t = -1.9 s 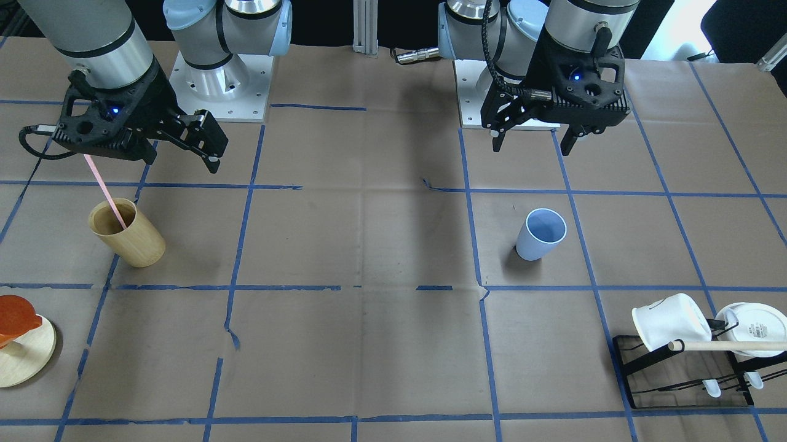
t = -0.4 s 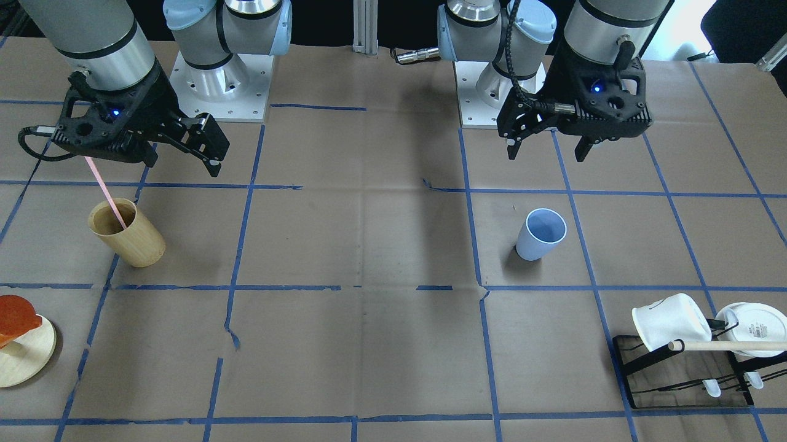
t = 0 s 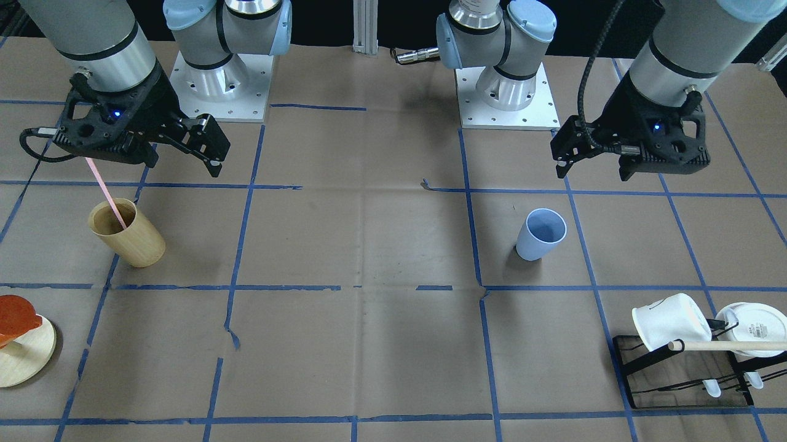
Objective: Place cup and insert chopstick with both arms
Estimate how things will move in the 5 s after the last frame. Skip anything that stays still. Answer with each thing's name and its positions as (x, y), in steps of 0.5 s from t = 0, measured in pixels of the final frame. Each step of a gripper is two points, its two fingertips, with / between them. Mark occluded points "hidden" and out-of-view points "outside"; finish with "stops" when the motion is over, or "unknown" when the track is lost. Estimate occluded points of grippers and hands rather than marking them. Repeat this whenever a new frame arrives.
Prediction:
light blue cup: (541, 235) (541, 235) (541, 235) (541, 235) (508, 241) (466, 250) (424, 258) (398, 266) (373, 275) (362, 279) (362, 279)
robot's left gripper: (618, 176)/(561, 174) (611, 211)/(562, 207) (587, 225)/(544, 222) (576, 229)/(543, 227) (558, 232)/(556, 232) (525, 239)/(524, 239) (455, 245)/(453, 245) (389, 261)/(387, 262) (384, 265)/(374, 269) (414, 242)/(370, 257) (459, 219)/(402, 224)
robot's right gripper: (216, 172)/(158, 163) (215, 173)/(157, 164) (216, 174)/(158, 165) (213, 172)/(154, 167) (167, 174)/(106, 179) (125, 170)/(69, 180) (113, 178)/(59, 186) (114, 175)/(63, 183) (118, 171)/(83, 177) (111, 170)/(99, 172) (102, 164)/(97, 165)

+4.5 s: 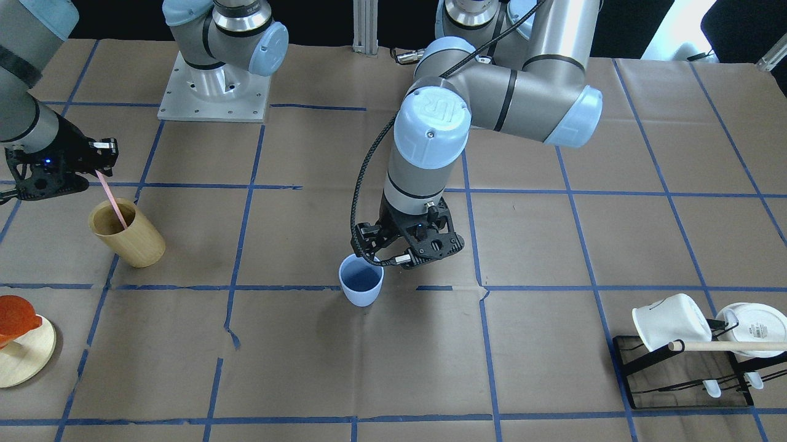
pink chopstick: (112, 204) (100, 197) (88, 190) (81, 176) (105, 158) (210, 168) (303, 179) (342, 193) (356, 211) (361, 232) (364, 245)
robot's left gripper: (416, 241)/(372, 256) (459, 218)/(403, 223) (503, 189)/(440, 182) (529, 170)/(468, 161) (556, 156)/(496, 150) (558, 154)/(498, 147) (565, 148)/(504, 143) (566, 146)/(505, 141) (567, 146)/(506, 141) (571, 145)/(510, 141) (573, 145)/(512, 142)
robot's right gripper: (111, 170)/(100, 172) (101, 164)/(96, 165) (79, 148)/(74, 149) (55, 112)/(49, 113) (95, 98)/(87, 98) (233, 116)/(227, 116) (309, 122)/(303, 122) (349, 137)/(343, 136) (360, 164)/(355, 164) (364, 181)/(359, 180) (369, 196)/(360, 195)

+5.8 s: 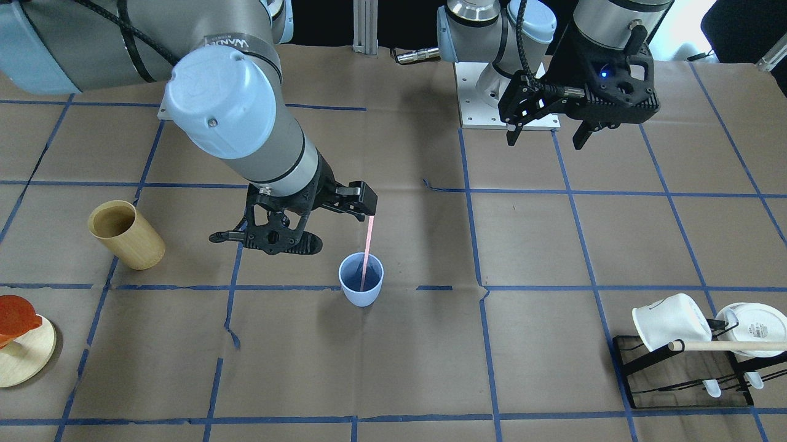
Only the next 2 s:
robot's right gripper: (357, 213)/(303, 207) (266, 186)/(208, 184) (218, 167)/(158, 162) (230, 161)/(170, 157) (231, 155)/(171, 151)

